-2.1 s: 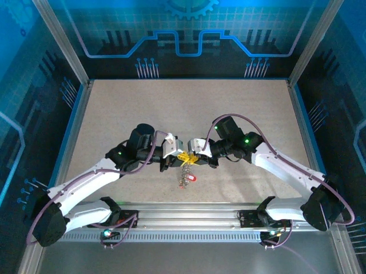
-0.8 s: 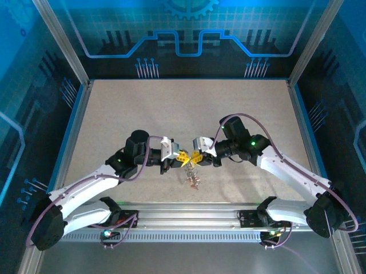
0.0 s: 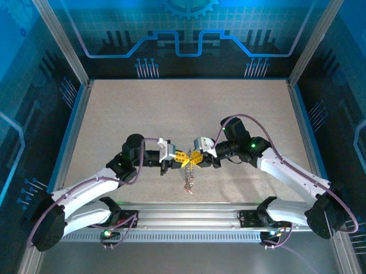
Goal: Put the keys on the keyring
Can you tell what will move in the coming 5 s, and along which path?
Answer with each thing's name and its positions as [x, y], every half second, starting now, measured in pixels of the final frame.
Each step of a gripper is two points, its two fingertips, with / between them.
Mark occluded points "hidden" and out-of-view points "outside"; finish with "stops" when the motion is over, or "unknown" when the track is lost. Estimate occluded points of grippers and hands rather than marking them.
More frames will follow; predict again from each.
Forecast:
robot's right gripper: [192, 162]/[191, 159] [191, 161]/[191, 160] [191, 162]/[191, 161] [191, 161]/[191, 161] [191, 162]/[191, 161] [191, 162]/[191, 160] [193, 159]/[192, 154] [195, 165]/[194, 159] [193, 164]/[192, 160] [192, 165]/[191, 160] [197, 171]/[196, 163]

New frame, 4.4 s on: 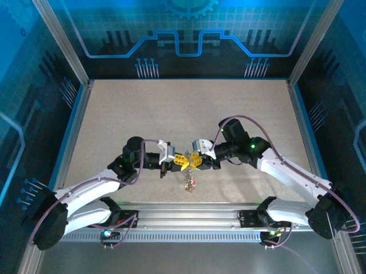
robot's left gripper: [189, 163]/[189, 163] [188, 163]/[188, 164] [188, 163]/[188, 163] [188, 163]/[188, 163] [189, 162]/[189, 162] [189, 162]/[189, 162] [190, 162]/[190, 162] [190, 161]/[190, 161] [189, 158]/[189, 158] stops
robot's right gripper: [192, 165]/[191, 160] [197, 170]/[196, 163] [196, 166]/[196, 161] [193, 165]/[193, 163] [193, 165]/[193, 161] [195, 166]/[194, 163] [194, 164]/[194, 163] [194, 164]/[194, 159] [201, 168]/[202, 159] [199, 168]/[200, 158] [190, 172]/[192, 161]

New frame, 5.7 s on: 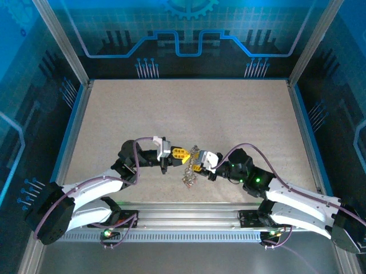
metal keyring disc with tagged keys: [191, 165] [190, 163] [189, 163] [192, 165] [194, 168] [194, 167] [193, 166] [190, 158] [194, 146] [192, 135] [177, 132]
robot's left gripper: [190, 155]/[190, 155] [189, 154]/[189, 154] [189, 154]/[189, 154] [189, 154]/[189, 154] [189, 158]/[189, 158] [190, 161]/[190, 161] [190, 159]/[190, 159] [184, 153]/[186, 160] [164, 135]/[170, 141] [138, 135]/[155, 137] [111, 135]/[130, 125]
robot's right gripper: [192, 164]/[194, 157] [192, 163]/[195, 156] [193, 158]/[195, 154] [195, 156]/[196, 155] [198, 156]/[199, 155] [200, 155]/[200, 154] [193, 152]/[193, 152] [190, 141]/[190, 141] [197, 128]/[197, 128] [204, 116]/[204, 116] [188, 113]/[188, 112]

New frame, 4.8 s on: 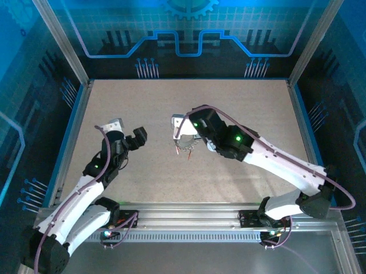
metal keyring disc with tagged keys: [186, 136] [164, 127] [158, 131] [172, 146] [184, 158] [186, 161] stops
robot's left gripper: [122, 135]/[141, 129] [109, 143]/[126, 131] [117, 147]/[133, 134] [124, 145]/[139, 133] [128, 146]/[141, 134] [131, 139]/[145, 130] [125, 140]/[144, 139] [124, 129]/[145, 132] [126, 132]/[146, 135] [119, 126]/[138, 126] [120, 126]/[138, 127]
robot's right gripper: [196, 113]/[196, 112] [172, 112]/[172, 112] [160, 121]/[160, 121] [185, 145]/[185, 144] [203, 163]/[203, 163] [212, 170]/[212, 170] [218, 179]/[215, 159] [222, 146]/[234, 124] [237, 140]/[257, 133] [232, 134]/[250, 129] [233, 130]/[252, 125]

